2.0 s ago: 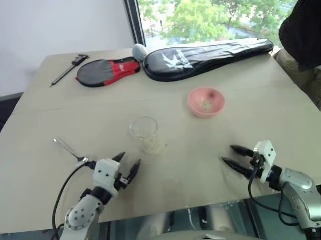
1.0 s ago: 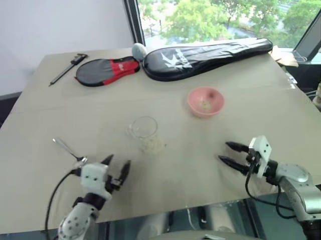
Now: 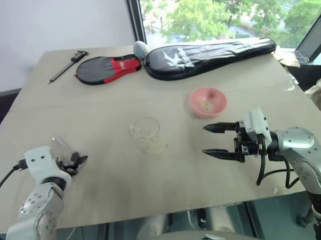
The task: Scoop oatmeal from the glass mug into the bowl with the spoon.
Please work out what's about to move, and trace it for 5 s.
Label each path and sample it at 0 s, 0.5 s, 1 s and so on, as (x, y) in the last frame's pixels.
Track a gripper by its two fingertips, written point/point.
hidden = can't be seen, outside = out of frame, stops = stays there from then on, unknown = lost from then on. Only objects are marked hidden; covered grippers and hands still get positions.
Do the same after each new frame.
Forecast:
metal spoon: (71, 152) (71, 152) (62, 151) (61, 91) (125, 111) (157, 115) (170, 105) (183, 95) (190, 91) (193, 87) (194, 87)
glass mug: (146, 136) (146, 136) (144, 136) (144, 136) (142, 136) (141, 135) (141, 135) (142, 135) (142, 135) (142, 135) (140, 134)
left gripper: (76, 154)/(87, 157) (76, 155)/(80, 158) (63, 154)/(66, 155) (61, 95)/(65, 94) (124, 113)/(127, 115) (139, 123)/(143, 127) (113, 128)/(122, 133) (88, 133)/(100, 138) (106, 140)/(120, 146) (122, 121)/(134, 130) (129, 121)/(132, 124)
right gripper: (203, 128)/(202, 151) (203, 126)/(201, 149) (203, 125)/(202, 148) (200, 95)/(197, 116) (169, 82)/(168, 95) (163, 74)/(162, 83) (182, 66)/(181, 73) (201, 58)/(200, 62) (209, 59)/(207, 62) (213, 56)/(211, 59) (215, 56)/(213, 58)

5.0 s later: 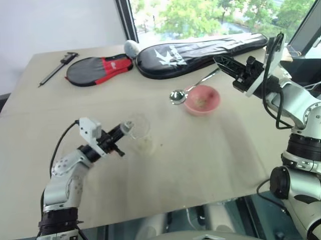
metal spoon: (194, 87) (175, 86) (168, 100) (160, 111) (168, 100) (176, 91) (185, 83) (192, 79) (199, 75) (205, 74) (206, 76)
glass mug: (140, 134) (146, 125) (158, 113) (157, 113) (156, 111) (157, 106) (160, 101) (158, 98) (157, 96) (152, 99) (146, 103)
left gripper: (129, 121)/(132, 124) (137, 109)/(139, 112) (146, 97)/(148, 99) (146, 94)/(149, 96) (144, 92)/(147, 95) (146, 88)/(149, 91) (148, 83)/(150, 86) (146, 81)/(148, 84) (143, 80)/(146, 83) (137, 85)/(139, 87) (129, 89)/(132, 91)
right gripper: (215, 56)/(213, 58) (192, 48)/(190, 50) (169, 71)/(167, 74) (161, 83)/(160, 87) (176, 68)/(174, 71) (190, 62)/(189, 65) (204, 55)/(203, 58) (213, 53)/(211, 56) (221, 50)/(220, 53) (223, 49)/(222, 52) (211, 49)/(209, 52)

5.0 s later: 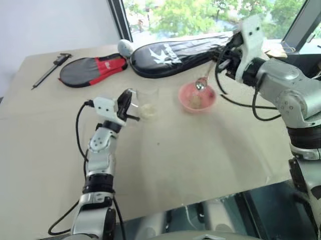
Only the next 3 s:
metal spoon: (206, 76) (194, 58) (166, 95) (162, 102) (161, 105) (162, 108) (164, 109)
glass mug: (146, 103) (150, 107) (155, 108) (155, 108) (156, 108) stops
left gripper: (129, 89)/(132, 91) (133, 97)/(137, 99) (139, 98)/(142, 101) (139, 98)/(142, 101) (133, 105)/(140, 108) (123, 116)/(136, 120) (116, 131)/(132, 137)
right gripper: (211, 49)/(209, 52) (211, 24)/(209, 27) (172, 63)/(170, 66) (174, 55)/(168, 58) (186, 64)/(178, 68) (205, 81)/(195, 87) (223, 112)/(212, 121)

